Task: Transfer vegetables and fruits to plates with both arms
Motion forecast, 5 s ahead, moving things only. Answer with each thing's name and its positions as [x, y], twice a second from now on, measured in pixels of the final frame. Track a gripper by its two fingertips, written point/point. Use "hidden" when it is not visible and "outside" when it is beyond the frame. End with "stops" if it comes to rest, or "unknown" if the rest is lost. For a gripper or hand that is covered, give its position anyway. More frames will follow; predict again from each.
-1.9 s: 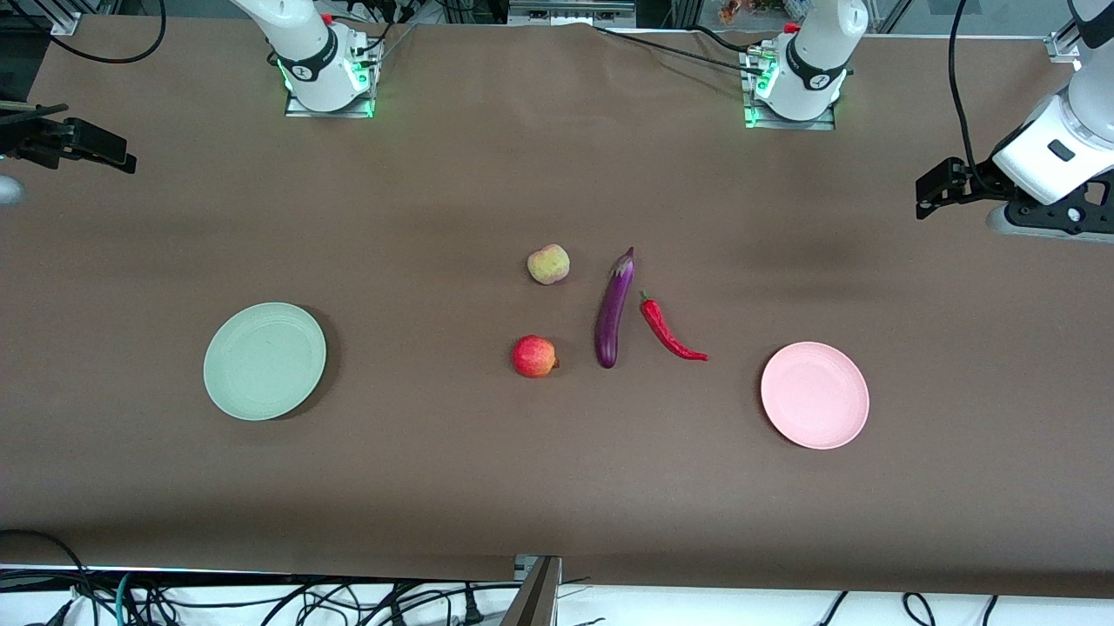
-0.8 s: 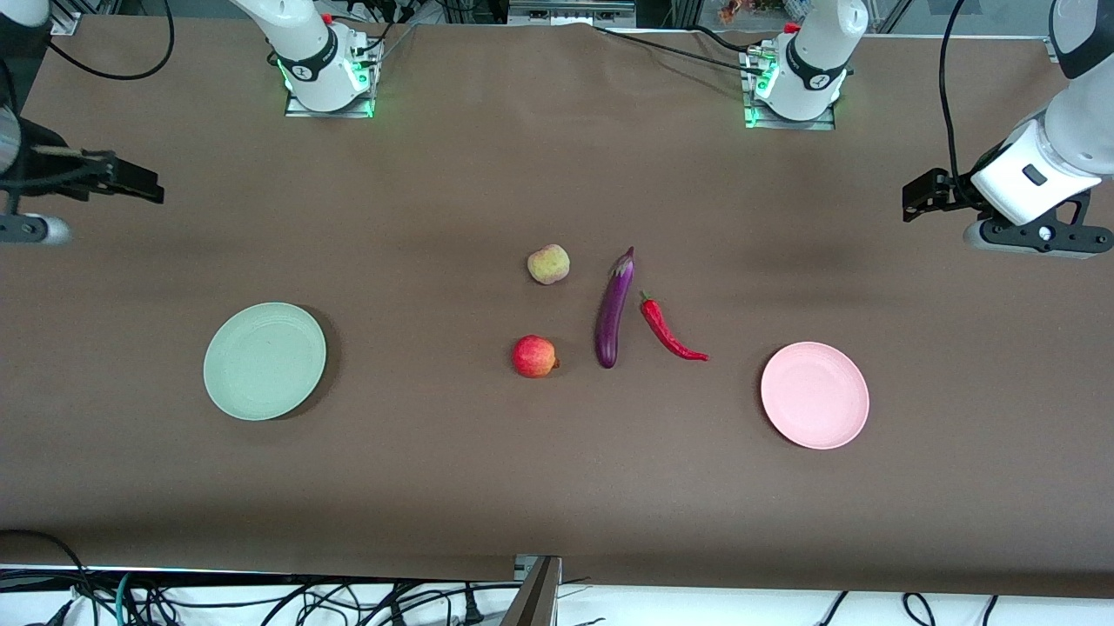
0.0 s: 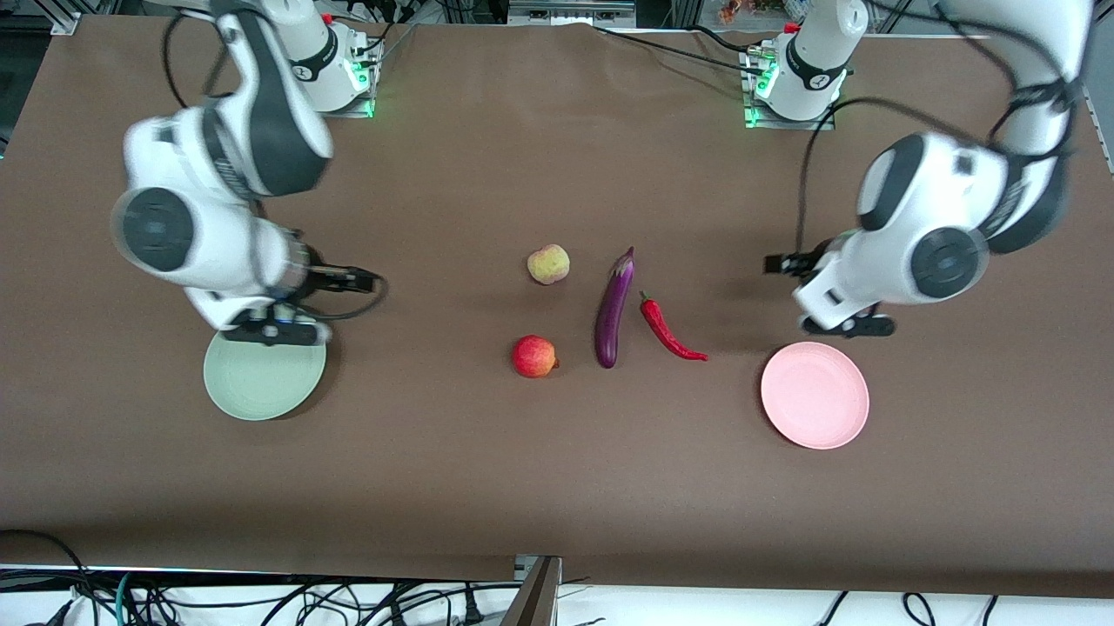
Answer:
yellow-green peach: [548, 264] [548, 264] [548, 264] [548, 264] hidden hidden hidden [345, 297] [277, 307] [223, 327] [236, 347]
red chili pepper: [668, 332] [668, 332] [668, 332] [668, 332] hidden hidden hidden [804, 395] stops
robot's left gripper: [777, 264]/[831, 265] [661, 328]/[703, 310] [644, 338]/[673, 322] [654, 334]/[661, 330] [691, 345]/[699, 341] [788, 370]/[798, 370] [803, 376]/[812, 379] [797, 380]/[830, 391] [707, 342]/[754, 357] [609, 319]/[651, 336] [593, 305]/[625, 320]
robot's right gripper: [305, 283]/[361, 287] [451, 280]/[501, 292] [503, 276]/[549, 287] [519, 264]/[564, 272] [522, 260]/[566, 269] [524, 265]/[567, 273] [529, 268]/[567, 275] [413, 284]/[457, 288] [223, 320]/[269, 322] [197, 332]/[239, 336] [210, 352]/[251, 356]

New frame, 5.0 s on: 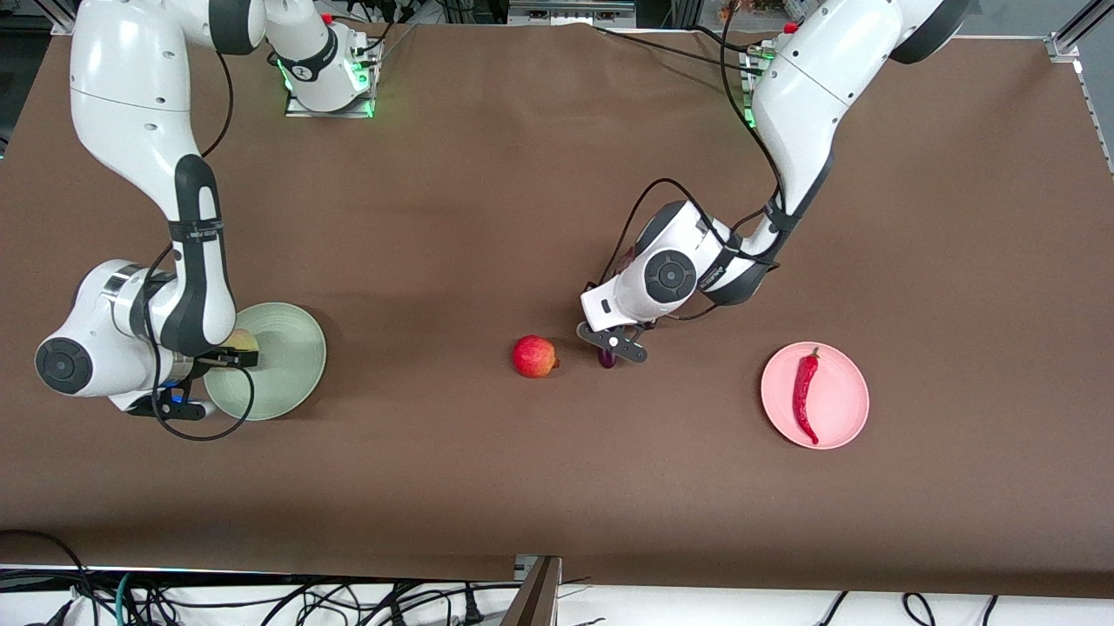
red pomegranate: [534, 356] [534, 356] [534, 356] [534, 356] [534, 356] [534, 356] [534, 356] [527, 356] [456, 354] [305, 353] [298, 354]
purple eggplant: [614, 309] [649, 311] [776, 354] [816, 380] stops
robot's left gripper: [594, 305]/[624, 320] [632, 313]/[650, 320] [760, 350]/[778, 356] [806, 381]/[824, 388] [803, 386]/[835, 399] [811, 378]/[868, 394] [884, 298]/[951, 304] [959, 257]/[1034, 254] [948, 225]/[1022, 223] [945, 222]/[1018, 221] [937, 221]/[1011, 222]
robot's right gripper: [210, 352]/[251, 356] [207, 355]/[255, 357] [285, 354]/[338, 356] [429, 346]/[479, 357] [490, 345]/[536, 357] [503, 350]/[548, 361] [508, 351]/[553, 361] [515, 355]/[553, 363] [443, 347]/[484, 354] [250, 351]/[293, 355] [257, 357]/[297, 360]

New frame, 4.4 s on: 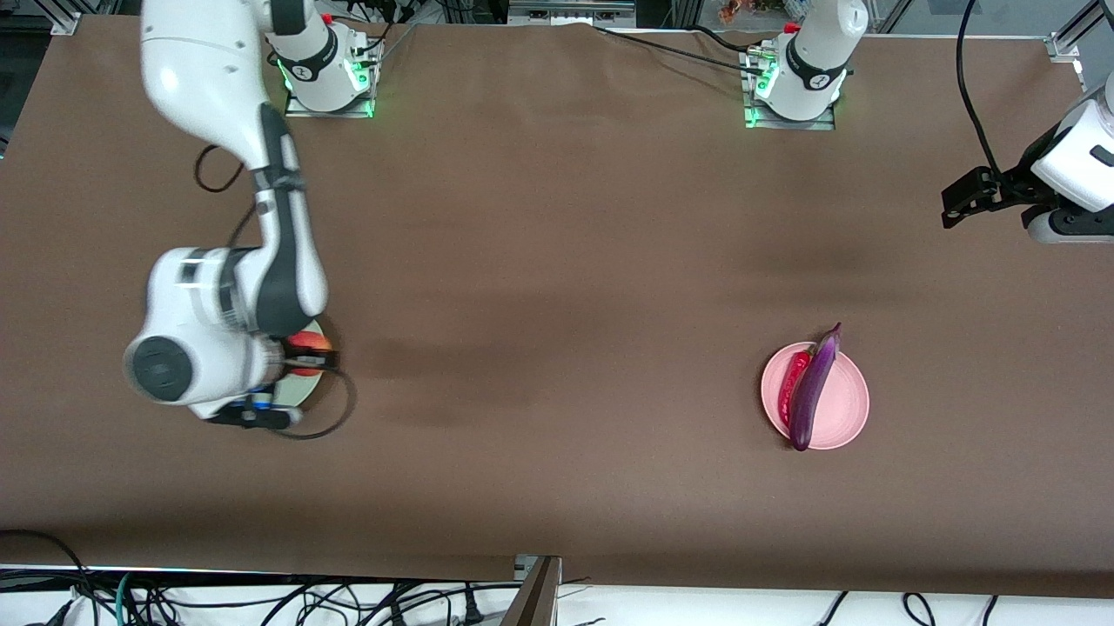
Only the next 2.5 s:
robot's right gripper: [282, 351]/[326, 356] [248, 355]/[288, 358] [248, 357]/[296, 360] [148, 310]/[205, 310] [103, 245]/[168, 240] [60, 162]/[133, 159]

